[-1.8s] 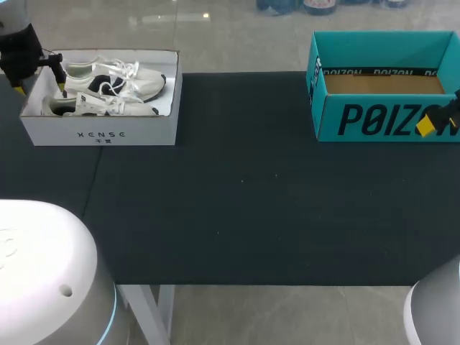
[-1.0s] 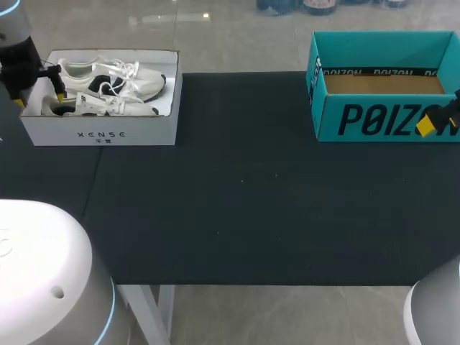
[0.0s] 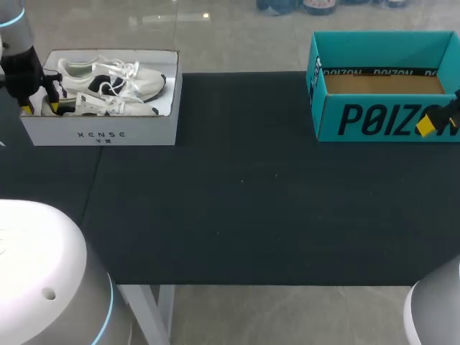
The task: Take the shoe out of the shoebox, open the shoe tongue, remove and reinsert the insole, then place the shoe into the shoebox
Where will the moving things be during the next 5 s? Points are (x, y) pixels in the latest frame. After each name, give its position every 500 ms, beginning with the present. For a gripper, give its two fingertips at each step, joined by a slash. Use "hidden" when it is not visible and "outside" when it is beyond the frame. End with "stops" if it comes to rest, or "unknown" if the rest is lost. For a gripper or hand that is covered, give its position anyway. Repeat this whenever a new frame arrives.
white sneaker with black logo: (100, 113) (99, 112) (99, 112) (99, 112) (99, 111) (99, 101) (103, 86) (125, 84) (162, 96) (223, 128) (235, 146)
robot's left gripper: (54, 110)/(34, 113) (51, 107)/(40, 108) (52, 105)/(38, 106) (49, 105)/(41, 106) (48, 106)/(44, 106) (46, 96)/(43, 96) (43, 68)/(40, 69) (54, 55)/(51, 56) (106, 75)/(103, 75) (165, 109)/(162, 109) (200, 133)/(197, 133)

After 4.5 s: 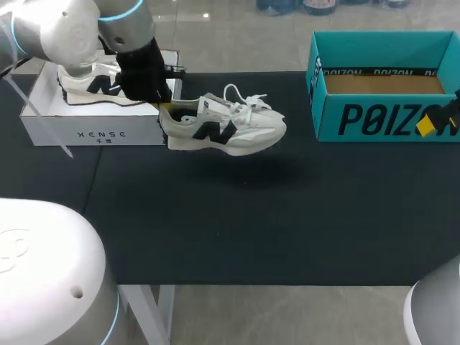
white sneaker with black logo: (223, 128) (235, 146) (246, 164) (256, 179) stops
robot's left gripper: (165, 109)/(162, 109) (200, 133)/(197, 133) (205, 155)/(202, 155) (203, 160)/(200, 160) (207, 162)/(204, 162) (212, 164)/(203, 163) (216, 143)/(181, 144) (182, 136)/(148, 150) (179, 138)/(146, 153) (187, 152)/(157, 172) (183, 159)/(162, 188)

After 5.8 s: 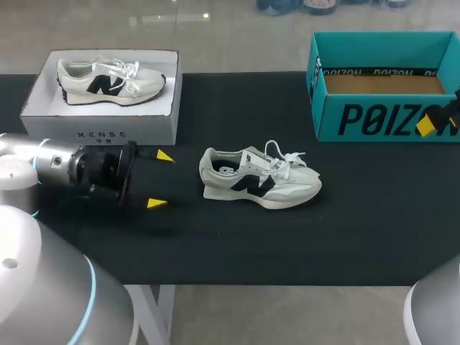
robot's left gripper: (173, 165)/(165, 202) (176, 162)/(165, 197) (177, 163)/(166, 198) (182, 162)/(172, 194) (190, 171)/(181, 201) (192, 167)/(184, 197) (188, 162)/(182, 191) (197, 163)/(191, 190) (208, 172)/(200, 197) (206, 177)/(199, 204) (205, 174)/(199, 201)

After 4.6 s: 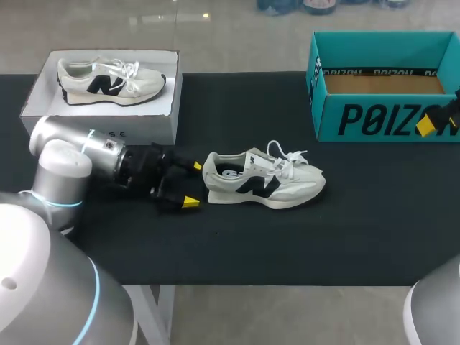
robot's left gripper: (205, 177)/(198, 203) (206, 173)/(201, 199) (214, 168)/(208, 194) (215, 172)/(209, 197) (216, 172)/(211, 198) stops
robot's right gripper: (420, 132)/(450, 124) (420, 132)/(450, 124) (420, 132)/(450, 124) (420, 132)/(450, 124) (420, 132)/(450, 124) (420, 132)/(450, 124) (420, 132)/(450, 124) (399, 135)/(440, 129) (327, 154)/(370, 148) (319, 151)/(360, 145) (283, 163)/(325, 163)

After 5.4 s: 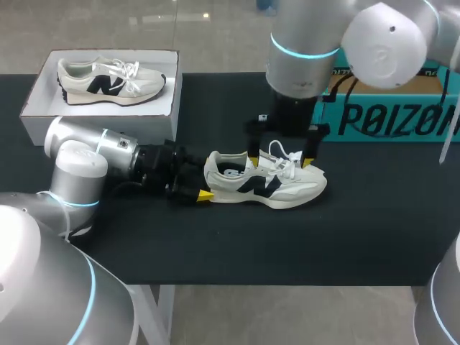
robot's right gripper: (257, 166)/(299, 167) (238, 164)/(277, 161) (235, 161)/(272, 157) (235, 157)/(272, 157) (236, 163)/(271, 160) (249, 170)/(282, 164) (266, 165)/(285, 163) (289, 161)/(290, 161) (270, 163)/(295, 161) (273, 163)/(298, 161) (293, 163)/(296, 163)

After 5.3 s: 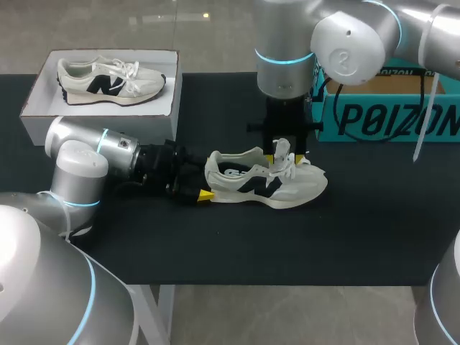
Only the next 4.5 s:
robot's right gripper: (274, 163)/(293, 163) (248, 181)/(284, 169) (249, 183)/(278, 164) (233, 179)/(259, 158) (233, 188)/(249, 161) (239, 189)/(247, 161) (246, 174)/(250, 161) (252, 159)/(252, 159) (256, 162)/(256, 162) (257, 171)/(257, 171)

